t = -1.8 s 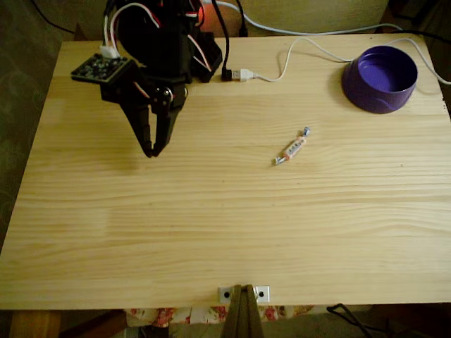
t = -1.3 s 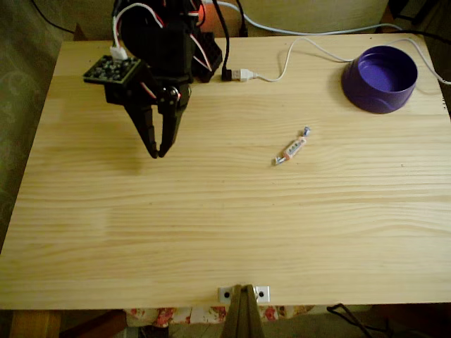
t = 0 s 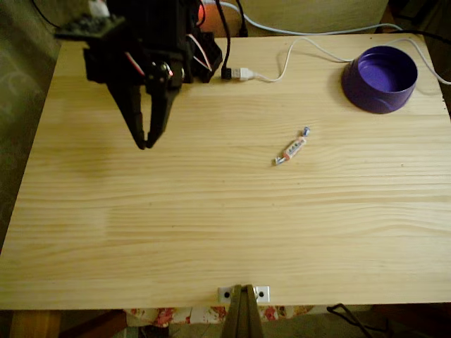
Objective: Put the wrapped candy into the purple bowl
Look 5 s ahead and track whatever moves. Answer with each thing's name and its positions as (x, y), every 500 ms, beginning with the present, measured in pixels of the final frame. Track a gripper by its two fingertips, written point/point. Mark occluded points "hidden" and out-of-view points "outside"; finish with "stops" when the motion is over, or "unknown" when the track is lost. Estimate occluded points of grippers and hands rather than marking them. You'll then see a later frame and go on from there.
gripper: (149, 150)/(151, 150) (191, 148)/(194, 147) (249, 151)/(250, 149) (276, 145)/(274, 133) (310, 143)/(294, 128) (303, 149)/(285, 133) (297, 158)/(279, 142) (296, 156)/(277, 139) (299, 159)/(280, 142) (300, 160)/(288, 149) (299, 160)/(292, 153)

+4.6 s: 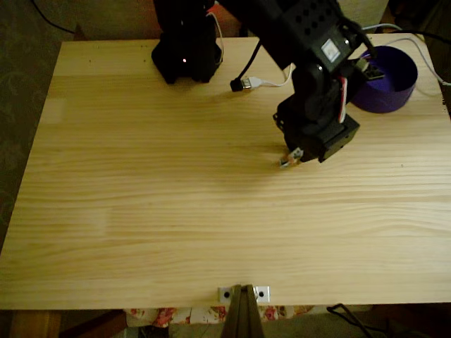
wrapped candy: (299, 152) (298, 153) (326, 142) (394, 75) (418, 48) (420, 45) (388, 78) (382, 76) stops
gripper: (300, 160)/(291, 151) (299, 160)/(292, 153) (319, 156)/(316, 146) (380, 97)/(380, 86) (436, 34)/(432, 25) (426, 46)/(422, 37) (404, 57)/(401, 44) (430, 41)/(429, 39) (296, 124)/(297, 122) (159, 158)/(161, 158) (164, 153)/(166, 153)

